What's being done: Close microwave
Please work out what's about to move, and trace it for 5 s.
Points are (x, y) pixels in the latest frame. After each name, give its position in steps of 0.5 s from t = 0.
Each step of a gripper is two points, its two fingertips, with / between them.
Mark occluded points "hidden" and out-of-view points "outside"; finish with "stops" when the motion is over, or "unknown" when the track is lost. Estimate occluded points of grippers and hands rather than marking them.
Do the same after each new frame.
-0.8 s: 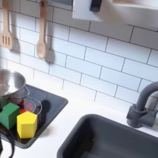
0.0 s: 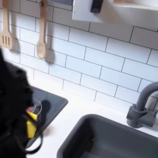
white microwave door: (116, 12) (116, 12) (116, 12) (116, 12) (116, 12) (116, 12) (116, 11) (116, 9) (117, 8) (117, 7) (118, 6)
gripper: outside (10, 156)/outside (28, 141)/(59, 157) (44, 126)/(74, 141) (55, 112)/(84, 125) (62, 99)/(90, 111) (71, 86)/(98, 96) (75, 75)/(101, 83) (80, 65)/(105, 72) (85, 59)/(110, 65) (87, 57)/(112, 63)

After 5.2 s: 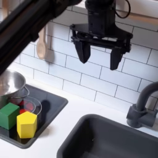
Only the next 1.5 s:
gripper: (88, 57)/(113, 63) (91, 54)/(115, 59) (89, 54)/(113, 59) (89, 54)/(113, 60)

